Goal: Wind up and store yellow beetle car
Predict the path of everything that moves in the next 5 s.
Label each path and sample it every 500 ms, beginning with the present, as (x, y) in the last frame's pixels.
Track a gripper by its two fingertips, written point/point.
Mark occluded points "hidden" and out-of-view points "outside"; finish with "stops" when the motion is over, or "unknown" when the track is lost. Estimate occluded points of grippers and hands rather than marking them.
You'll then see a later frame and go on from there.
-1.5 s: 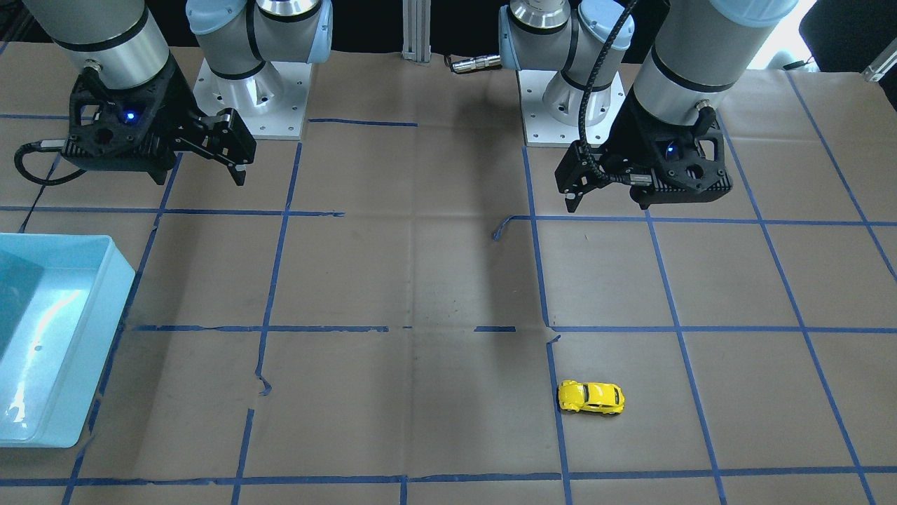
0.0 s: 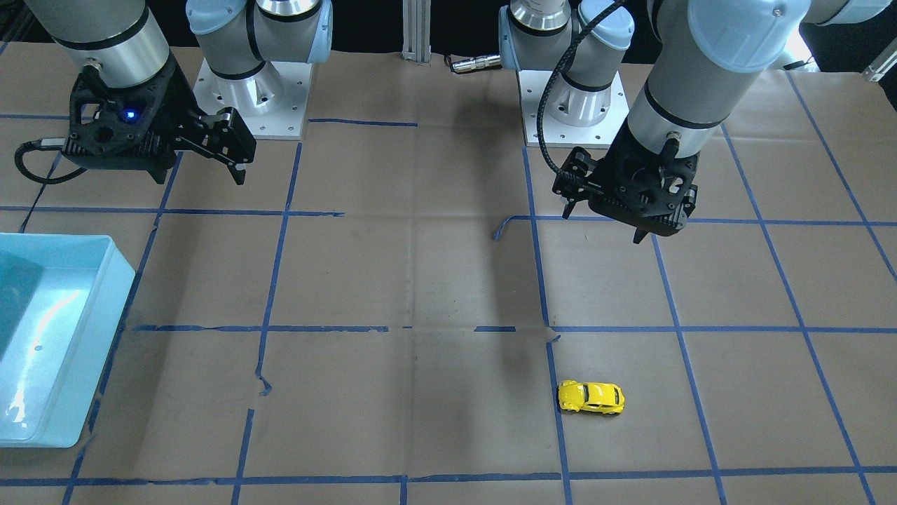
robot's left gripper: (632, 238)/(569, 215) (637, 284)/(591, 239) (627, 360)/(600, 306) (609, 417)/(596, 361) (596, 420)/(587, 365) (594, 416)/(585, 365) (590, 407)/(586, 381) (590, 402)/(586, 379) (578, 395)/(574, 373) stops

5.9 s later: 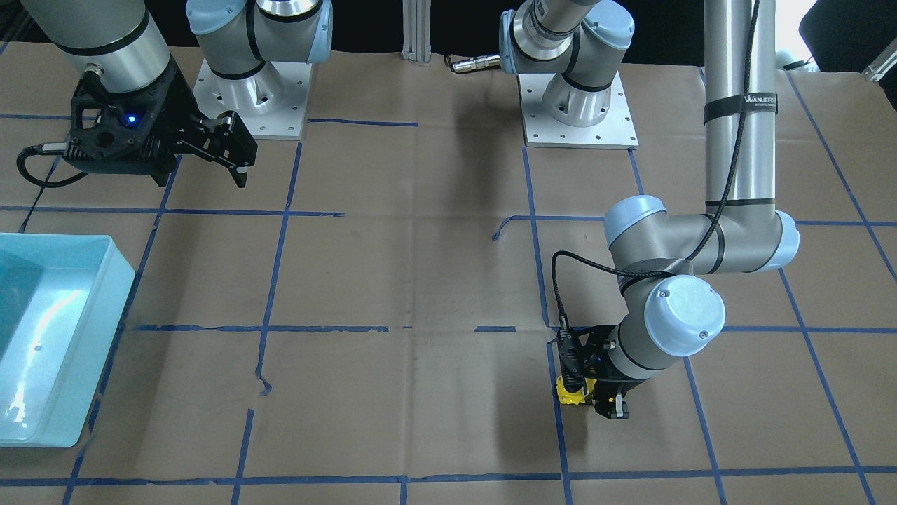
yellow toy beetle car: (589, 390) (596, 391) (604, 391) (612, 391) (619, 391) (626, 391) (630, 390) (637, 390) (645, 389) (652, 389) (659, 388)
robot's left gripper: (588, 398)/(584, 376) (595, 398)/(592, 376) (601, 399)/(597, 377) (614, 399)/(609, 377) (620, 399)/(615, 377) (627, 399)/(622, 377) (630, 399)/(625, 377) (637, 399)/(632, 377) (644, 399)/(639, 377) (651, 398)/(646, 377) (658, 398)/(653, 376)

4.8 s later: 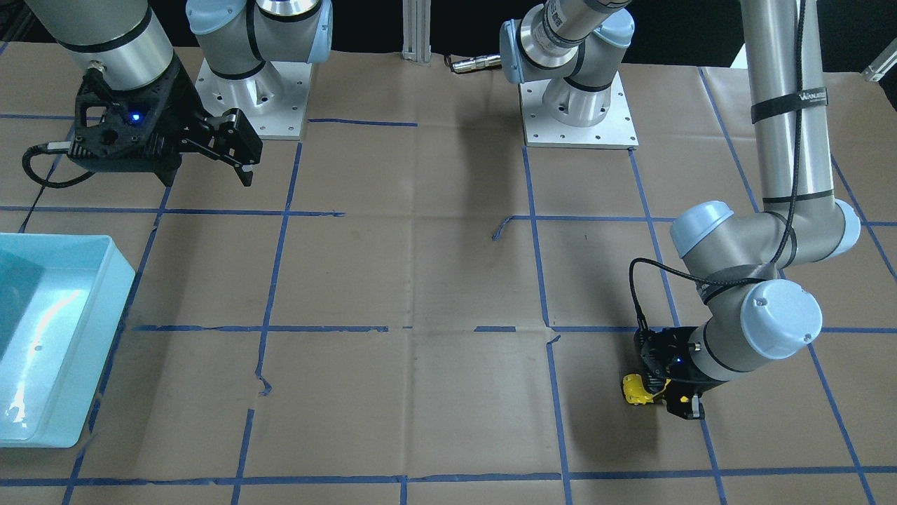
yellow toy beetle car: (656, 389) (664, 388) (672, 387) (675, 387) (676, 387) (680, 387) (684, 386) (672, 385) (646, 385) (575, 384) (384, 383)
robot's left gripper: (656, 398)/(651, 376) (661, 398)/(656, 376) (674, 397)/(669, 375) (676, 397)/(671, 375) (676, 397)/(672, 375) (677, 397)/(672, 375) (680, 396)/(675, 375) (686, 395)/(682, 374) (689, 399)/(683, 371) (690, 393)/(673, 339) (639, 324)/(593, 279)

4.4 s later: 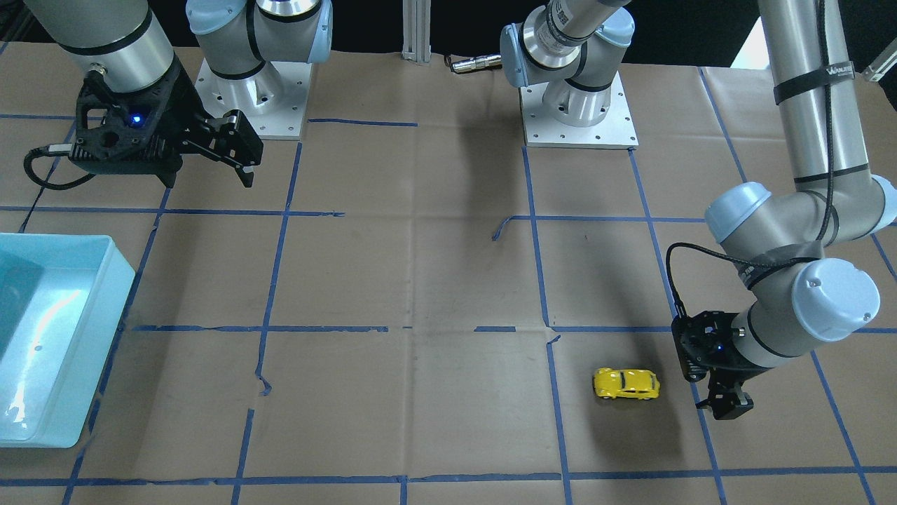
yellow toy beetle car: (626, 384) (435, 383) (244, 382) (141, 382) stops
robot's left gripper: (697, 403)/(683, 351) (648, 345)/(613, 294) (631, 279)/(568, 258) (639, 254)/(573, 254) (641, 250)/(574, 252) (640, 250)/(574, 251) stops
robot's right gripper: (247, 181)/(176, 181) (246, 181)/(175, 181) (247, 181)/(176, 182) (247, 182)/(176, 182) (247, 182)/(177, 184) (258, 217)/(190, 240) (252, 269)/(200, 316) (189, 275)/(155, 332) (141, 295)/(115, 354) (143, 332)/(123, 388) (138, 342)/(123, 397)

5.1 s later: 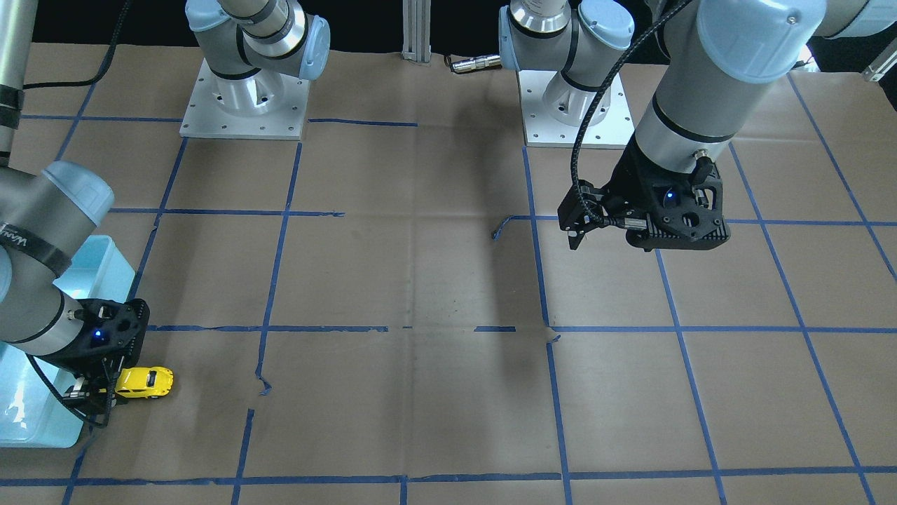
yellow toy beetle car: (136, 383) (136, 383) (133, 377) (122, 358) (112, 338) (81, 330) (45, 326) (9, 321) (15, 330) (24, 339) (31, 346)
robot's right gripper: (138, 343)/(124, 398) (144, 347)/(132, 400) (143, 360)/(133, 400) (134, 362)/(124, 389) (123, 326)/(104, 354) (76, 308)/(42, 328) (8, 301)/outside (18, 321)/outside (27, 327)/outside (45, 336)/(18, 335) (42, 331)/outside

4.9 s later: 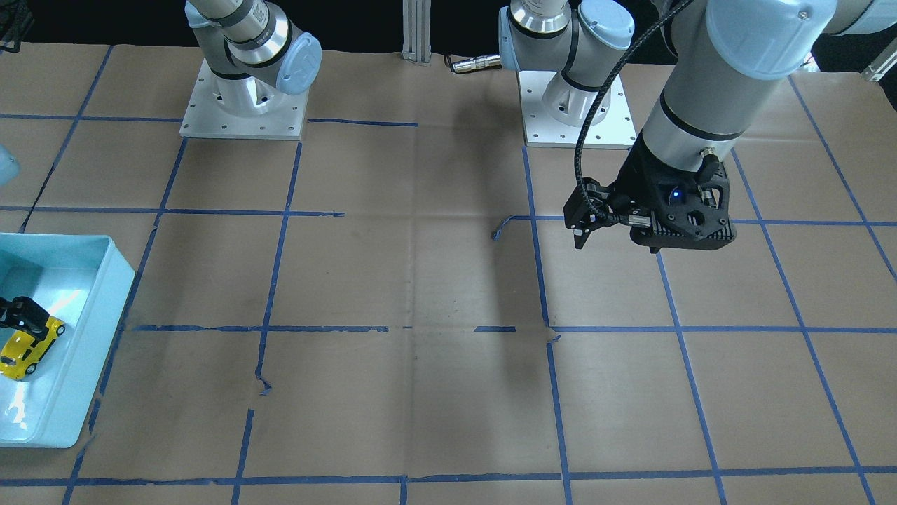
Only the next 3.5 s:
robot's right gripper: (42, 335)/outside (6, 295)/outside (36, 213)/outside (173, 200)/(98, 194) (226, 218)/(155, 209) (229, 233)/(159, 223) (226, 232)/(155, 222) (223, 241)/(152, 231)

